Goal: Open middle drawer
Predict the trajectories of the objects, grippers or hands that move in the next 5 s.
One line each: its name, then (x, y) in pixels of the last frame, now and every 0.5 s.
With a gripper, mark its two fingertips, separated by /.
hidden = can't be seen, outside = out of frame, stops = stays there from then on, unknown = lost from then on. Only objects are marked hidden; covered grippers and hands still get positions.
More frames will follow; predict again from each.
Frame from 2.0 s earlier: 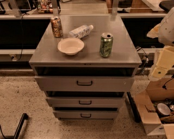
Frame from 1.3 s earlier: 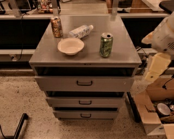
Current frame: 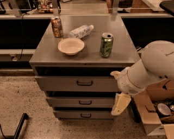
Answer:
robot gripper: (111, 74)/(113, 114) (108, 86)/(109, 125) (108, 92)/(107, 129) (108, 94)/(107, 130) (112, 97)/(110, 130) (113, 99)/(111, 130) (112, 99)/(111, 130) (108, 98)/(109, 128) (104, 95)/(107, 124) (102, 94)/(106, 120) (103, 93)/(105, 116)

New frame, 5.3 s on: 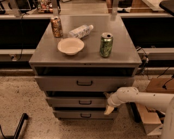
gray drawer with black handle: (85, 100) (85, 101) (85, 104) (85, 106) (85, 107) (85, 107) (85, 107) (85, 108) (85, 108) (85, 113) (85, 115)
robot gripper: (104, 93)/(105, 114) (103, 96)/(104, 111) (104, 102)/(104, 113) (104, 105)/(105, 118) (103, 108)/(107, 127) (104, 104)/(109, 131) (104, 102)/(110, 131) (104, 106)/(108, 128) (104, 109)/(106, 126) (104, 119)/(106, 132) (102, 119)/(107, 138)

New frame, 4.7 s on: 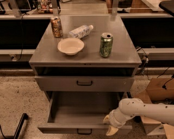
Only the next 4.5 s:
gray drawer with black handle: (85, 114) (85, 115) (85, 115) (85, 115) (85, 115) (85, 115) (85, 115) (85, 115) (85, 117) (85, 118)
robot gripper: (104, 122)/(107, 135) (102, 115)/(110, 138) (104, 110)/(112, 133) (105, 108)/(110, 122) (105, 106)/(106, 108) (102, 110)/(103, 112) (100, 117)/(101, 119) (99, 123)/(100, 125) (99, 126)/(100, 128) (99, 128)/(100, 130)

